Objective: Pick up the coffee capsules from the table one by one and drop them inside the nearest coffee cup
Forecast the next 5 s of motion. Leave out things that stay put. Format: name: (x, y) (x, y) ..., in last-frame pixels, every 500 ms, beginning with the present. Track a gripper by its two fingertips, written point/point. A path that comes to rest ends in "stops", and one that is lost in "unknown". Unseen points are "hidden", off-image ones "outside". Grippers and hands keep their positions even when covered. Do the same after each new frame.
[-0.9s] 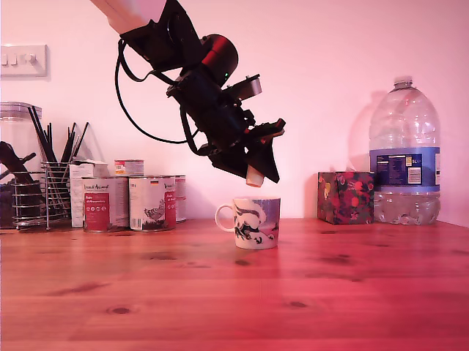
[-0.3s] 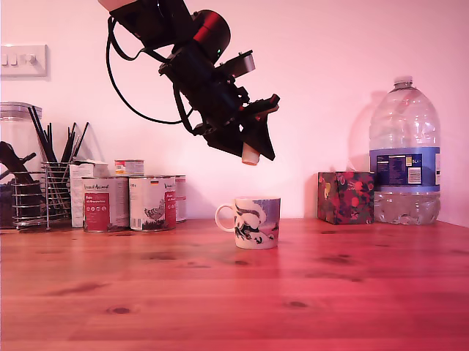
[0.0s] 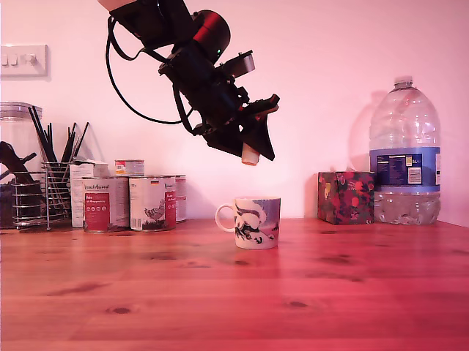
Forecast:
white coffee capsule: (251, 153) (243, 159) (233, 147) (242, 149) (247, 156) (250, 163) (252, 163) (265, 201) stops
gripper: (260, 162)/(273, 159) (251, 168)/(264, 165) (238, 164)/(251, 161) (250, 156)/(262, 153) (251, 175)/(264, 173) (258, 174)/(271, 172) (259, 174)/(272, 172) (251, 171)/(279, 167) (254, 166)/(277, 163) (267, 159)/(268, 158) (258, 76)/(259, 76)

